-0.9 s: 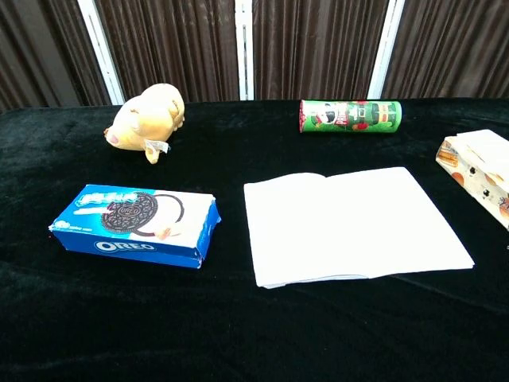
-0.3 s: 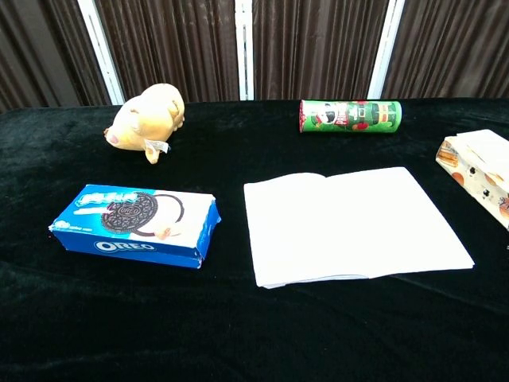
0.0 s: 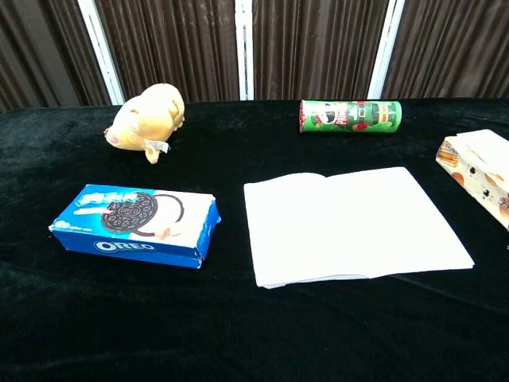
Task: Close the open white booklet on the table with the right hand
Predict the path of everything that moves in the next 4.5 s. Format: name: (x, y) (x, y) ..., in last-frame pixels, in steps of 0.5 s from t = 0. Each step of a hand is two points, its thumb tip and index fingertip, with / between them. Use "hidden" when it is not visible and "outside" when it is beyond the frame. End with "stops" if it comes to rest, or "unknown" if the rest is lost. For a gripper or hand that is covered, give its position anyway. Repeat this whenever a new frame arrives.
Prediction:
white booklet: (350, 225) (350, 225) (350, 225) (350, 225) (350, 225) (351, 223) (362, 207) (391, 186) (396, 200) (396, 200)
robot hand with orange fingertips: outside (481, 294)/(419, 169) (388, 301)/(353, 192) (345, 298)/(325, 200) (324, 291)/(312, 203) (314, 280)/(310, 199) (327, 246)/(332, 176) (393, 185)/(407, 125) (457, 185)/(479, 115) outside

